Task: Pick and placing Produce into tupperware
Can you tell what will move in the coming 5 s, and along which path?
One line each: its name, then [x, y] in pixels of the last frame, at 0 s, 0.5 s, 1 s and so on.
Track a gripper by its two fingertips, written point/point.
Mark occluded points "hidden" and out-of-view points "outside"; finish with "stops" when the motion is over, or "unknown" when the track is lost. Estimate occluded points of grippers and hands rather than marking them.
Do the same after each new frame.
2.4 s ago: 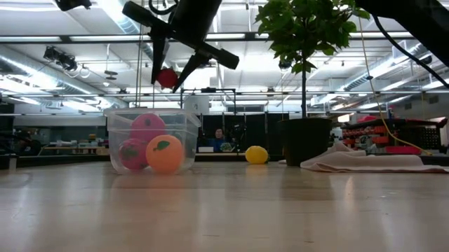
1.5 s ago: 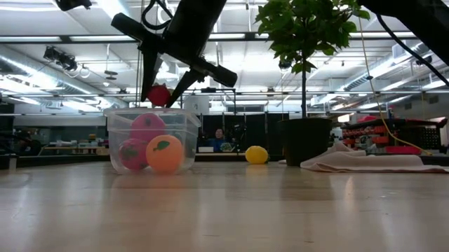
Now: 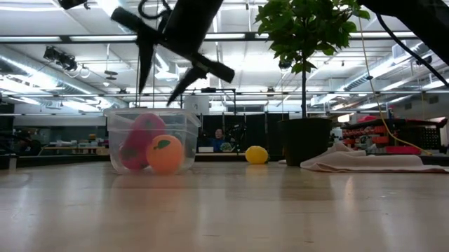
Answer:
robot's left gripper: outside outside outside outside outside [129, 1]/outside [168, 10]/[171, 1] [192, 63]/[196, 57] [208, 83]/[216, 76] [216, 111]/[224, 102] [221, 113]/[228, 106]
robot's right gripper: [143, 96]/[169, 108] [179, 36]/[205, 49] [364, 17]/[405, 31] outside outside outside outside outside outside outside outside

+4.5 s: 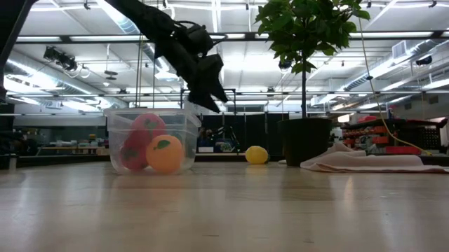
robot's left gripper: [216, 111]/[224, 102] [221, 113]/[228, 106] [208, 128]/[214, 125] [218, 137]/[227, 134] [230, 141]/[239, 139] [231, 138]/[242, 137] [239, 124]/[251, 121] [245, 128]/[257, 125] [252, 138]/[266, 136] [247, 149]/[258, 149] [247, 150]/[256, 150]

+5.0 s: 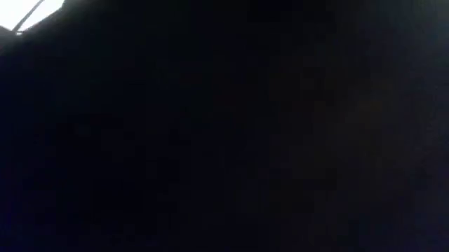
yellow toy pineapple: hidden hidden hidden [257, 148] [248, 129] [235, 108] [211, 70] [179, 28] [168, 13] [164, 8] [158, 19]
robot's left gripper: [247, 150]/[256, 150] [247, 150]/[253, 152] [247, 150]/[252, 153] [248, 142]/[252, 142] [243, 128]/[247, 127] [228, 107]/[231, 105] [203, 72]/[205, 66] [170, 31]/[170, 22] [158, 15]/[155, 3] [156, 14]/[152, 2] [149, 7]/outside
robot's right gripper: outside [443, 39]/outside [443, 39]/outside [443, 39]/outside [443, 39]/outside [428, 39]/[447, 45] [412, 39]/[429, 45] [403, 37]/[418, 43] outside/[262, 8] [215, 20]/[216, 20] [203, 1]/[204, 1]

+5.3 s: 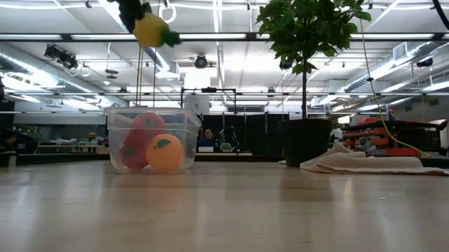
yellow toy pineapple: [155, 31] [161, 85] [164, 95] [166, 95] [168, 94] [170, 111] [180, 132] stops
robot's left gripper: [146, 35]/[140, 22] [153, 96]/[148, 91] [161, 95]/[157, 91] [161, 96]/[156, 91] [161, 96]/[156, 91] [161, 96]/[153, 87] [200, 32]/[195, 14] outside outside outside outside
robot's right gripper: outside outside/[202, 0] [201, 1]/[202, 2] [201, 1]/[202, 2] [201, 1]/[202, 2] [201, 2]/[203, 3] [201, 3]/[203, 4] [202, 6]/[203, 7] [202, 10]/[203, 11] [202, 12]/[203, 13] [201, 14]/[202, 15]

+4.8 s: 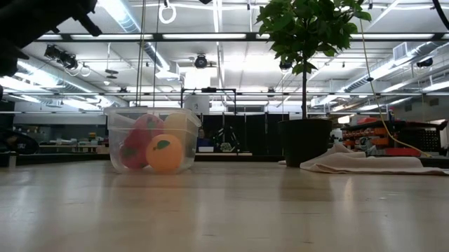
robot's left gripper: outside outside outside outside [102, 8]/[102, 8] [112, 28]/[112, 28] [111, 52]/[111, 52] [111, 62]/[110, 61] stops
robot's right gripper: [201, 13]/[203, 14] [237, 7]/[237, 8] outside outside outside outside outside outside outside outside outside

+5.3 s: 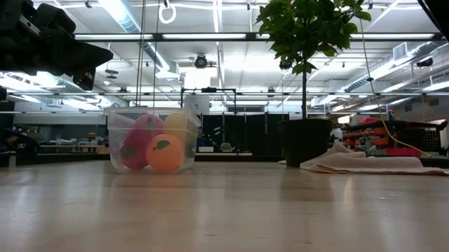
robot's right gripper: outside outside outside outside outside [365, 15]/[365, 15] [357, 31]/[357, 31] [347, 59]/[347, 59] [347, 64]/[347, 64] [343, 36]/[343, 36] [345, 37]/[345, 37]

